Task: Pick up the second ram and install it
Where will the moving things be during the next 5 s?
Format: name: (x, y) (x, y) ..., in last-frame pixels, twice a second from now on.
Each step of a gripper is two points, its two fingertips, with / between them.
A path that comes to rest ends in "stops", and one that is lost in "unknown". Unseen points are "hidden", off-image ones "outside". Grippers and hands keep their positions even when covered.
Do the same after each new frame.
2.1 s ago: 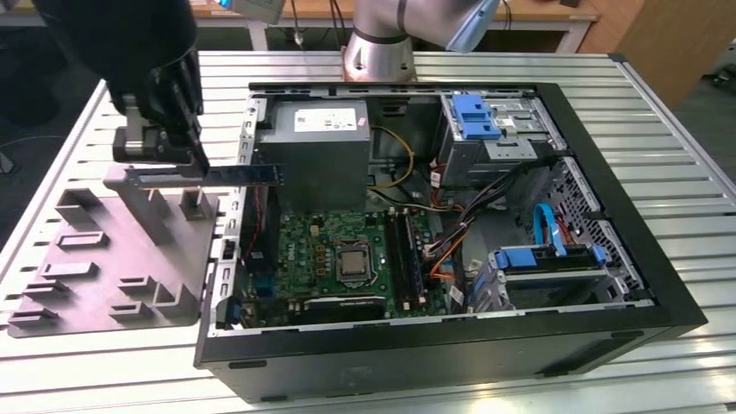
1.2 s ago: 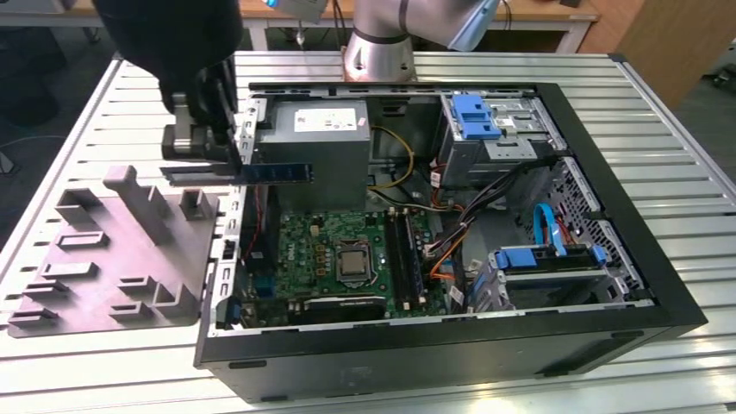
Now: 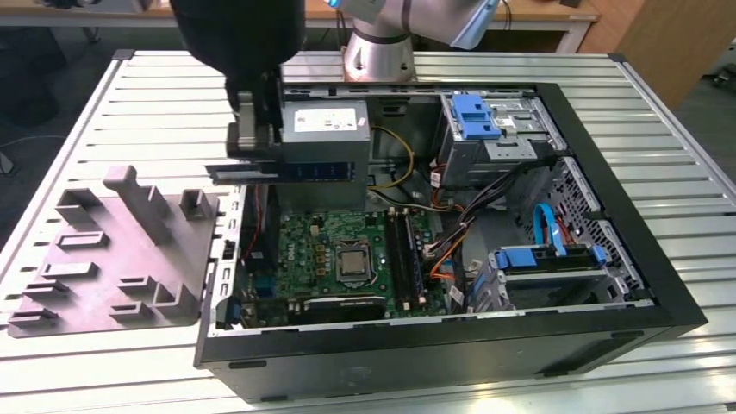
blue RAM stick: (281, 173) (298, 172) (315, 172) (329, 172) (339, 172) (348, 173) (358, 173) (365, 176) (365, 182) stops
gripper: (274, 177)/(274, 179) (292, 177)/(292, 178) (309, 176)/(309, 177) (327, 175)/(327, 176) (345, 174)/(345, 175) (359, 173)/(359, 175) (360, 174)/(360, 175) (360, 180)/(360, 181) (360, 186)/(360, 187) stops

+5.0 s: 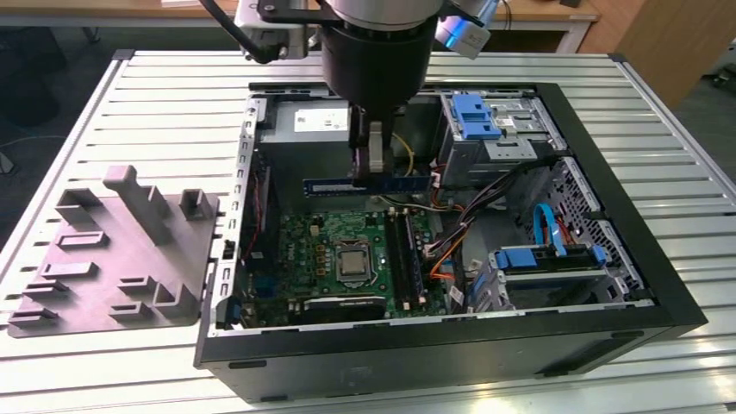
blue RAM stick: (368, 186) (373, 189) (377, 194) stops
gripper: (364, 189)/(364, 190) (370, 192)/(370, 193) (373, 197)/(373, 198) (373, 200)/(374, 201) stops

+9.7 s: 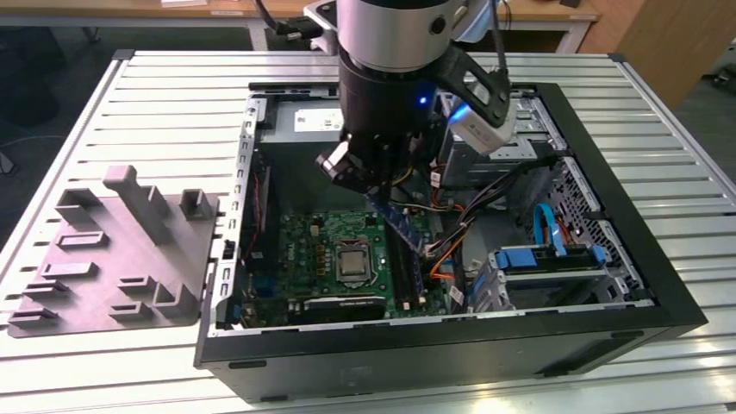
gripper: (381, 204)/(380, 205) (382, 205)/(381, 205) (382, 205)/(381, 206) (383, 206)/(382, 206) (383, 206)/(382, 207) (384, 207)/(383, 207) (384, 208)/(383, 208) (384, 208)/(383, 208) (384, 210)/(383, 210) (388, 212)/(387, 212) (393, 214)/(391, 214)

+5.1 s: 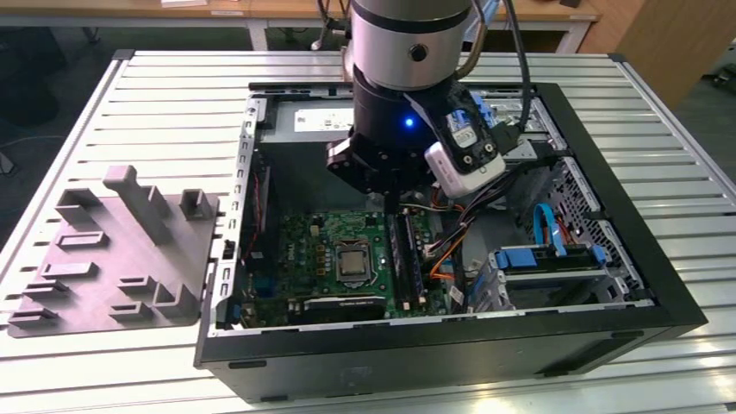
blue RAM stick: (392, 219) (393, 224) (394, 227) (394, 228) (398, 230) (399, 234) (400, 238) (401, 242) (401, 246) (402, 250) (402, 253)
gripper: (393, 214)/(392, 214) (393, 218)/(392, 219) (393, 220)/(392, 221) (395, 221)/(393, 221) (399, 222)/(398, 222) (399, 226)/(398, 226) (401, 229)/(400, 229) (403, 232)/(402, 232) (403, 236)/(401, 236) stops

